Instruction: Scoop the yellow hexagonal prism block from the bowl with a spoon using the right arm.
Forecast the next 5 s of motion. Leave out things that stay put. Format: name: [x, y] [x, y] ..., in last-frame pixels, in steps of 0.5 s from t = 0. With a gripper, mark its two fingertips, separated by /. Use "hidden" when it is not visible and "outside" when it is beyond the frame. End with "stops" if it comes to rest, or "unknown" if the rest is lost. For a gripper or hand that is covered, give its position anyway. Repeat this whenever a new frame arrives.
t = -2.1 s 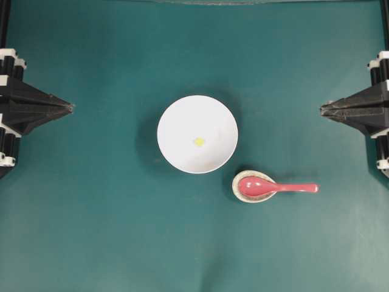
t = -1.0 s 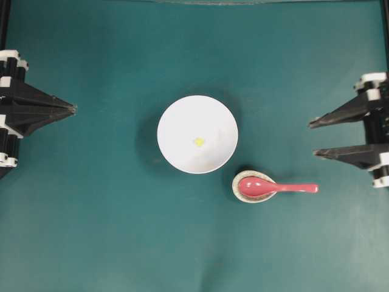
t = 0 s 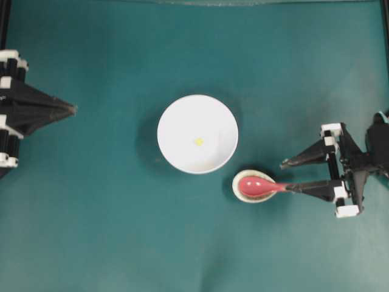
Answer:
red spoon: [275, 187] [275, 187] [275, 187] [275, 187] [274, 187] [272, 190] [270, 178] [258, 156] [242, 143] [227, 138] [225, 136]
robot's left gripper: [69, 109]/[69, 115] [78, 107]/[78, 113] [76, 104]/[76, 110] [75, 104]/[75, 110] stops
robot's right gripper: [292, 196]/[286, 158] [289, 204]/[286, 168] [289, 204]/[286, 169] [290, 205]/[287, 170] [289, 204]/[286, 173] [287, 200]/[285, 179] [288, 193]/[286, 171] [272, 168]/[271, 145] [256, 148]/[254, 126] [238, 143]/[235, 122] [238, 141]/[235, 120]

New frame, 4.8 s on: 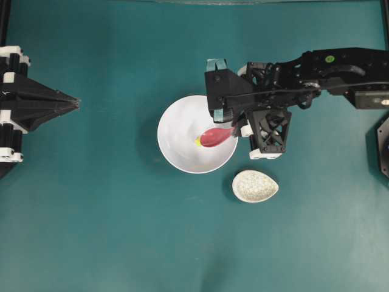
red spoon: [224, 134] [225, 137] [207, 136] [200, 133] [209, 131] [222, 133] [212, 129] [203, 126] [198, 125] [198, 127] [211, 119]
yellow hexagonal block: [199, 142] [198, 141] [188, 132] hidden [191, 133] [191, 133] [182, 131] [176, 128] [175, 125] [174, 126] [188, 118]
robot's right gripper: [237, 140]/[234, 118] [236, 143]/[234, 123] [215, 144]/[213, 123] [207, 140]/[205, 119] [221, 133]/[220, 112] [234, 139]/[233, 118] [224, 137]/[224, 117] [208, 131]/[208, 110] [205, 130]/[205, 109] [210, 136]/[210, 114] [225, 131]/[225, 107]

